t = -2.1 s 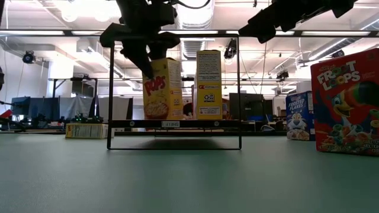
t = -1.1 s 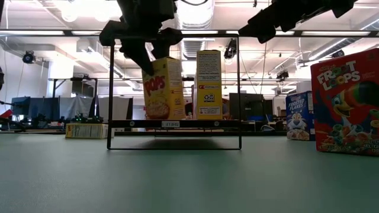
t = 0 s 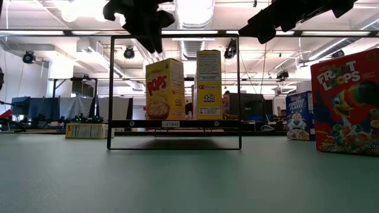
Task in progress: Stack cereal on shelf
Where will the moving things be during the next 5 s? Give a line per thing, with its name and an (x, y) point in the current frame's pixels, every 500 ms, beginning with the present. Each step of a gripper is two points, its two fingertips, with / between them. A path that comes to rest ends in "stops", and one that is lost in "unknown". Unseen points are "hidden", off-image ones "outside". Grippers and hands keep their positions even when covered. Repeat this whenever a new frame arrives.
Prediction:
yellow Corn Pops cereal box: (165, 91) (165, 91) (165, 91) (167, 90) (172, 90) (172, 90) (171, 90) (175, 89) (180, 90) stops
robot's left gripper: (159, 54)/(153, 54) (147, 72)/(147, 72) (161, 69)/(161, 69) (153, 72)/(153, 72) (164, 69)/(164, 69) (174, 55)/(174, 55) (182, 59)/(182, 59) (177, 55)/(177, 55) (179, 53)/(179, 53) (179, 57)/(179, 57) (182, 66)/(182, 66)

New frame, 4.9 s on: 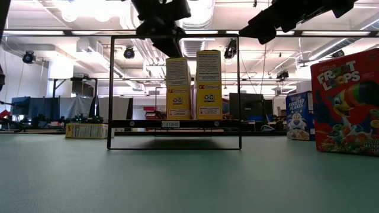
robot's left gripper: (181, 63)/(181, 63) (179, 72)/(179, 72) (179, 70)/(179, 70) (178, 68)/(178, 68) (178, 61)/(178, 61) (166, 26)/(166, 26) (151, 14)/(151, 14) (152, 21)/(152, 21) stops
robot's right gripper: (248, 24)/(239, 33) (248, 25)/(239, 33) (248, 25)/(239, 33) (248, 25)/(239, 33) (248, 25)/(239, 33) (240, 35)/(238, 43) (247, 51)/(254, 58) (287, 72)/(299, 74) (292, 94)/(304, 94) (295, 98)/(306, 96) (295, 98)/(309, 95)

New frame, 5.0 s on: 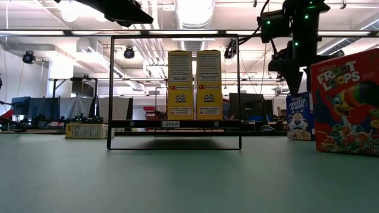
blue Frosted Flakes cereal box: (303, 116) (302, 116) (288, 95) (273, 74) (259, 53) (227, 41) (188, 37) (170, 65) (164, 81) (167, 90) (168, 97)
robot's left gripper: (152, 22)/(152, 22) (152, 22)/(152, 22) (154, 18)/(154, 18) (150, 18)/(150, 18) (145, 21)/(145, 21) (135, 10)/(135, 10) (131, 12)/(131, 12) stops
robot's right gripper: (295, 98)/(309, 95) (295, 102)/(307, 100) (296, 103)/(305, 101) (284, 84)/(293, 83) (257, 39)/(267, 44) (227, 17)/(236, 25) (190, 21)/(199, 29) (166, 46)/(177, 52) (162, 67)/(172, 71) (164, 70)/(174, 73) (162, 78)/(174, 81)

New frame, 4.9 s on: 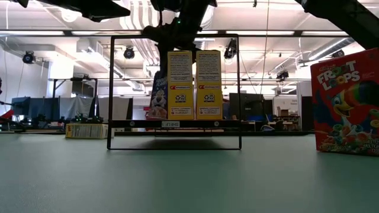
robot's left gripper: (130, 14)/(130, 14) (130, 14)/(130, 14) (131, 15)/(131, 15) (141, 24)/(141, 24) (154, 38)/(154, 38) (167, 54)/(167, 54) (172, 70)/(172, 70) (171, 70)/(171, 70) (164, 56)/(164, 56) (152, 75)/(152, 75) (155, 81)/(155, 81)
robot's right gripper: (163, 77)/(173, 80) (161, 73)/(176, 78) (166, 44)/(178, 47) (200, 42)/(208, 42) (220, 42)/(226, 45) (231, 36)/(234, 42) (236, 24)/(236, 32) (238, 16)/(235, 25) (246, 12)/(242, 21) (251, 11)/(247, 20) (251, 11)/(247, 20)

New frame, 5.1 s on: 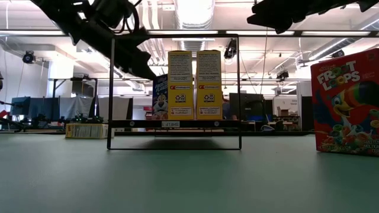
blue Frosted Flakes cereal box: (169, 98) (170, 98) (170, 98) (171, 98) (175, 99) (178, 99) (178, 99) (179, 99) stops
robot's left gripper: (157, 79)/(157, 79) (161, 75)/(161, 75) (157, 79)/(157, 79) (166, 81)/(166, 81) (178, 79)/(178, 79) (181, 63)/(181, 63) (179, 72)/(179, 72) (179, 67)/(179, 67) (157, 78)/(157, 78) (169, 82)/(169, 82) (171, 78)/(171, 78)

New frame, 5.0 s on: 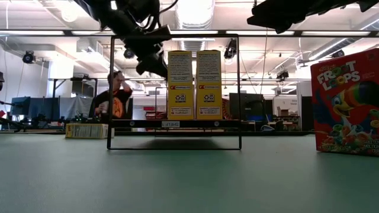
robot's left gripper: (171, 78)/(171, 78) (178, 82)/(178, 82) (180, 72)/(180, 72) (185, 56)/(185, 56) (182, 67)/(182, 67) (178, 71)/(178, 71) (179, 68)/(179, 68) (176, 67)/(176, 67) (180, 74)/(180, 74) (185, 88)/(185, 88) (190, 82)/(190, 82)

